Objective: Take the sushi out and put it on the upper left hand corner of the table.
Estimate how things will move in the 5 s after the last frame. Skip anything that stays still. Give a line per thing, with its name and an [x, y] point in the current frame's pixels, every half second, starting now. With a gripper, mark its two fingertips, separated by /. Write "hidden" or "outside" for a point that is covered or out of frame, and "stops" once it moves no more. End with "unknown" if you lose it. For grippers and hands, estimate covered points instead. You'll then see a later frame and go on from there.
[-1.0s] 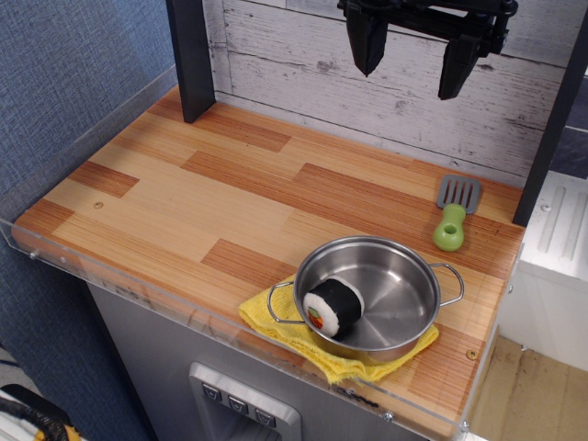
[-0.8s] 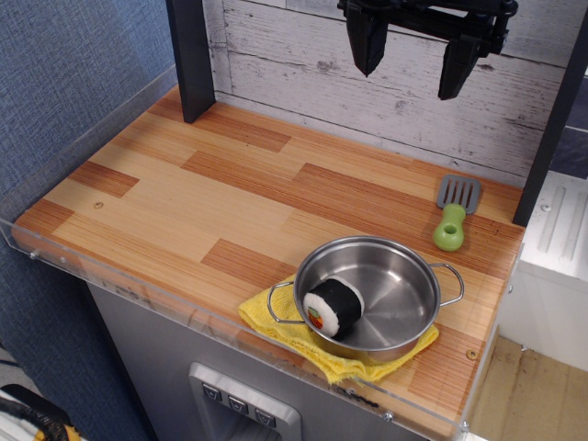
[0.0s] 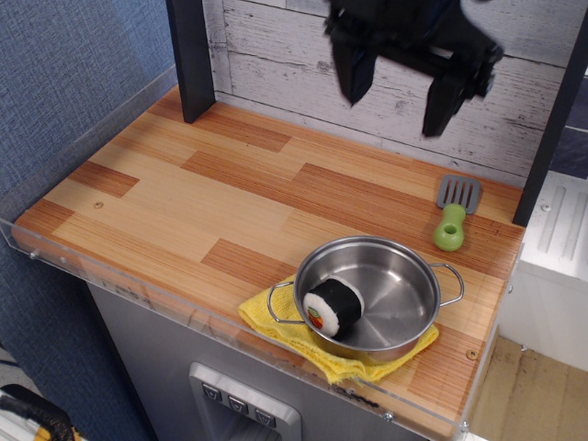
black gripper: [353, 105]/[430, 136] [312, 171]/[388, 208] [288, 218]/[361, 260] [271, 268]/[342, 311] [300, 265]/[371, 304] [311, 274]/[380, 315] [322, 283]/[389, 326] [310, 288]/[377, 329] [305, 295]/[369, 337] stops

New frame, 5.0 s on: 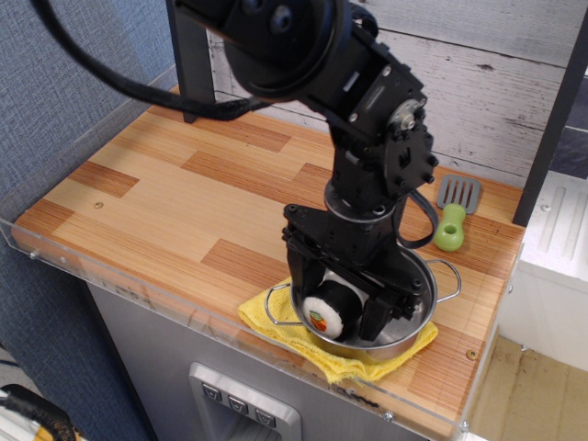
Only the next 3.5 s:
sushi roll: [333, 310] [344, 317] [355, 322] [351, 322] [348, 322] [327, 286] [260, 125] [192, 163]
black gripper: [304, 298]/[366, 340] [332, 298]/[376, 328] [344, 300]/[392, 328] [334, 296]/[399, 337] [332, 304]/[384, 339] [321, 274]/[354, 297] [253, 112]/[284, 126] [183, 154]/[211, 163]

